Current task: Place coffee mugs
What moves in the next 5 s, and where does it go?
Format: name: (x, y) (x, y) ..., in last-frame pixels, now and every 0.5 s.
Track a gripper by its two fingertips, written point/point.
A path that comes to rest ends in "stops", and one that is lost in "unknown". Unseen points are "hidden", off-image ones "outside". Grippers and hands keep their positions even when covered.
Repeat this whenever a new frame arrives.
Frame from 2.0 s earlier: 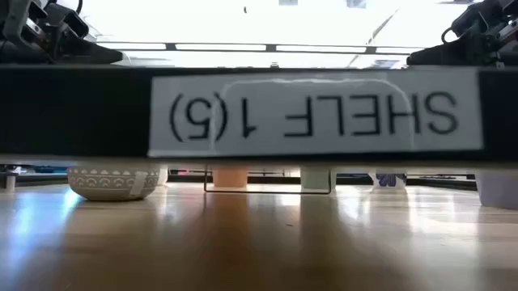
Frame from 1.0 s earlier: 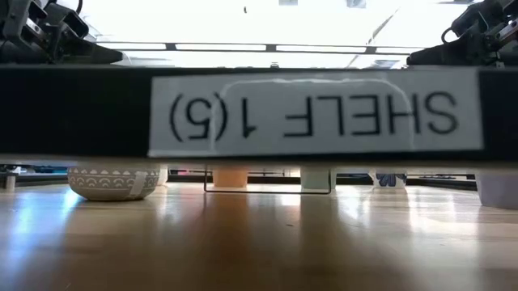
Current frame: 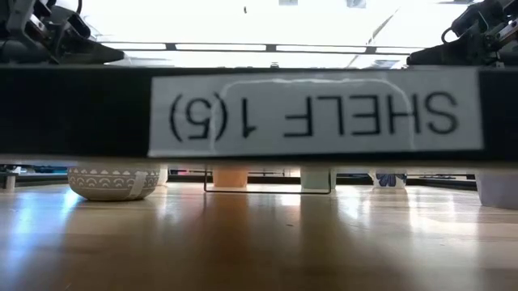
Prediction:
left gripper: (124, 53)/(124, 57) (128, 33)/(136, 54) (135, 40)/(141, 61) (125, 3)/(134, 25) (150, 5)/(151, 21) (164, 22)/(162, 36) (169, 28)/(167, 42) stops
right gripper: (407, 58)/(407, 63) (406, 58)/(406, 63) (407, 73)/(407, 78) (401, 12)/(400, 17) (384, 23)/(388, 28) (380, 67)/(394, 70) (377, 107)/(398, 109) (377, 128)/(399, 129) (379, 144)/(398, 145) (385, 155)/(397, 156) (393, 160)/(397, 161)

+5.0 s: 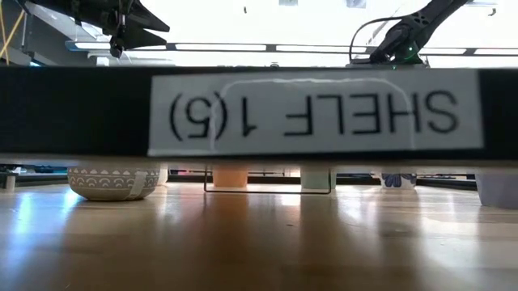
blue floral mug: (397, 167) hidden (347, 51) (294, 39) (257, 33) (243, 38) (240, 38) hidden hidden hidden hidden
left gripper: (169, 29)/(167, 42) (168, 32)/(165, 45) (167, 38)/(163, 50) (163, 47)/(160, 57) (158, 52)/(154, 61) (149, 52)/(145, 59) stops
right gripper: (393, 160)/(397, 161) (384, 127)/(390, 129) (333, 53)/(340, 50) (281, 31)/(288, 29) (243, 22)/(250, 20) (227, 34)/(235, 30) (223, 42)/(231, 38) (224, 64)/(232, 60) (225, 86)/(233, 82) (227, 99)/(235, 95) (230, 99)/(239, 95)

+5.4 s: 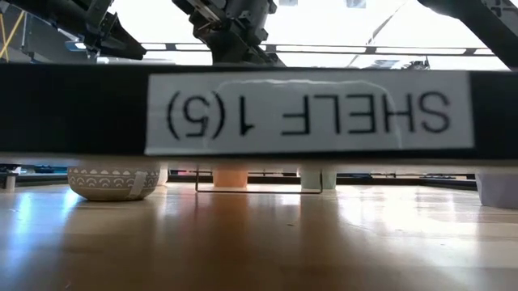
left gripper: (146, 52)/(142, 58) (146, 52)/(142, 58) (146, 51)/(142, 57) (146, 51)/(142, 57) (146, 52)/(142, 58) (146, 52)/(142, 58) (146, 51)/(142, 58) (147, 49)/(142, 57) (148, 37)/(144, 43) (150, 22)/(146, 26) (147, 41)/(150, 43)
right gripper: (233, 99)/(241, 95) (232, 99)/(240, 95) (228, 98)/(236, 95) (221, 95)/(233, 93) (210, 87)/(234, 86) (225, 48)/(236, 42) (272, 22)/(269, 15) (341, 50)/(345, 50) (358, 56)/(363, 60) (362, 58)/(366, 63) (366, 61)/(369, 66)

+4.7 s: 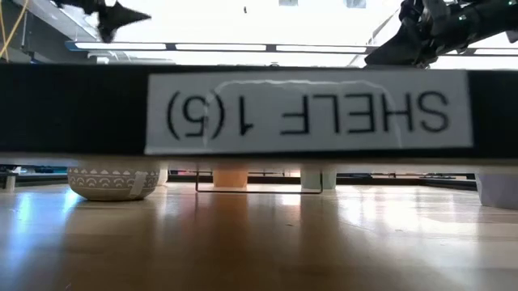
white mug: (155, 167) (155, 167) (155, 167) (155, 167) (155, 167) hidden hidden (208, 50) (233, 20) (242, 11) (239, 10)
left gripper: (151, 16)/(147, 19) (144, 58)/(152, 59) (138, 100)/(156, 99) (138, 135)/(159, 133) (148, 153)/(155, 153) (157, 146)/(162, 145) (180, 100)/(185, 99) (221, 41)/(224, 37) (240, 10)/(243, 5) outside outside
right gripper: (364, 59)/(367, 64) (368, 63)/(371, 67) (371, 66)/(374, 71) (373, 69)/(376, 74) (372, 69)/(376, 74) (374, 70)/(378, 75) (377, 71)/(381, 76) (379, 71)/(382, 76) (384, 74)/(388, 78) (390, 76)/(393, 81) (390, 76)/(393, 81)

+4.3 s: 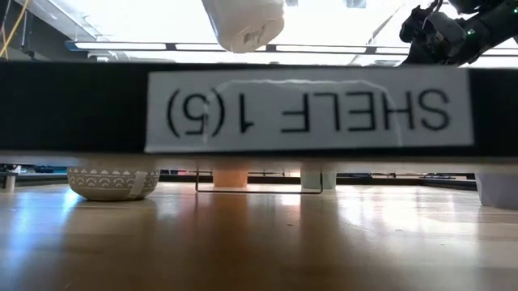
white mug: (243, 11) (240, 10) (237, 9) (229, 18) (216, 34) (206, 35) (198, 37) (194, 38) stops
left gripper: outside outside outside outside (166, 38)/(183, 32) (160, 46)/(178, 39) (152, 49)/(176, 39) (150, 33)/(184, 22) (148, 19)/(190, 8) outside outside

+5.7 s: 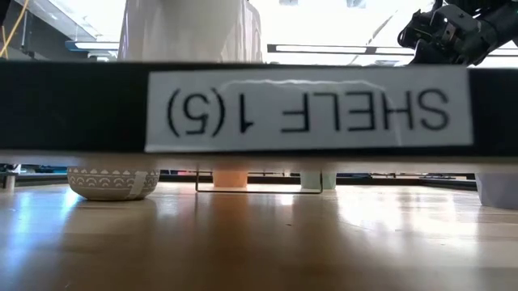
white mug: (191, 39) (206, 54) (221, 68) (225, 78) (222, 83) stops
left gripper: outside outside (175, 81)/(204, 74) (160, 74)/(192, 67) (137, 63)/(172, 55) outside outside (107, 7)/(111, 4) (110, 49)/(113, 45) (120, 55)/(124, 51) (130, 61)/(134, 57)
right gripper: (396, 81)/(399, 86) (399, 82)/(402, 87) (401, 84)/(404, 88) (404, 85)/(407, 90) (407, 87)/(411, 92) (408, 87)/(411, 92) (400, 82)/(403, 87) (350, 50)/(351, 58) (296, 44)/(301, 50) (278, 68)/(287, 74) (260, 93)/(274, 97)

